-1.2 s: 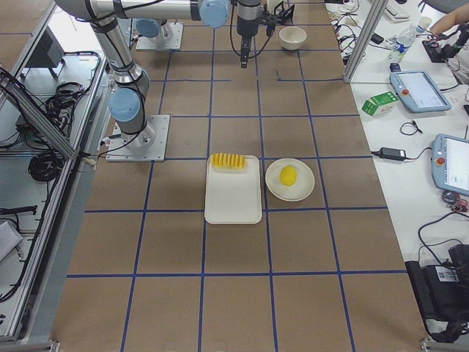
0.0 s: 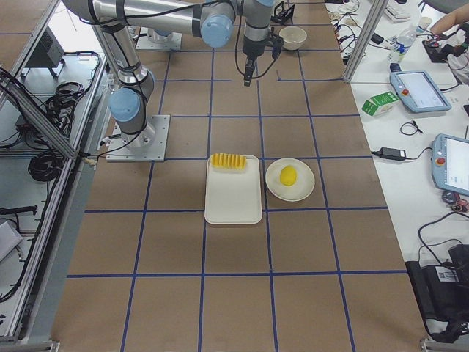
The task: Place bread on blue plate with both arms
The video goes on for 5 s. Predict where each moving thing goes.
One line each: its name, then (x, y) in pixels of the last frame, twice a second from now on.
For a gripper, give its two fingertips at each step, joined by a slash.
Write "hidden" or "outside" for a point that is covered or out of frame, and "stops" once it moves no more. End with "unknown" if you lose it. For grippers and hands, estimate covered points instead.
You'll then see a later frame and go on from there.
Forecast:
ridged yellow bread: (228, 161) (228, 161) (228, 161) (228, 161) (228, 161) (228, 161) (230, 160) (233, 159) (245, 141) (255, 115) (262, 88)
blue plate: hidden hidden (248, 1) (248, 1) (248, 1) hidden hidden (239, 0) (245, 5) hidden hidden
right gripper: (247, 87)/(247, 83) (246, 116)/(246, 112) (244, 145)/(244, 140) (242, 159)/(242, 153) (239, 167)/(239, 161) (237, 170)/(237, 163) (238, 167)/(238, 161) (242, 164)/(242, 158) (254, 144)/(255, 140) (264, 118)/(265, 113) (271, 90)/(272, 86)
left gripper: outside outside outside outside outside outside outside outside (237, 1)/(234, 3) (239, 13)/(237, 15) (243, 32)/(241, 34)

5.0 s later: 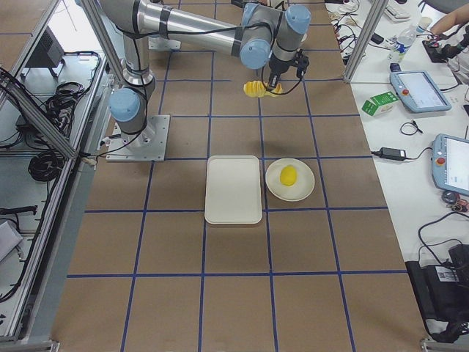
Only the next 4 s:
ridged yellow bread: (262, 89) (262, 75) (262, 71) (262, 68) (258, 68) (256, 70) stops
right gripper: (271, 91)/(272, 87) (270, 76)/(271, 72) (269, 71)/(269, 68) (268, 68)/(268, 65) (265, 69)/(265, 66) (263, 72)/(263, 69) (259, 73)/(259, 69) (255, 71)/(255, 67) (250, 68)/(250, 65)
left gripper: (243, 31)/(241, 33) (247, 56)/(245, 59) outside outside outside outside outside outside outside

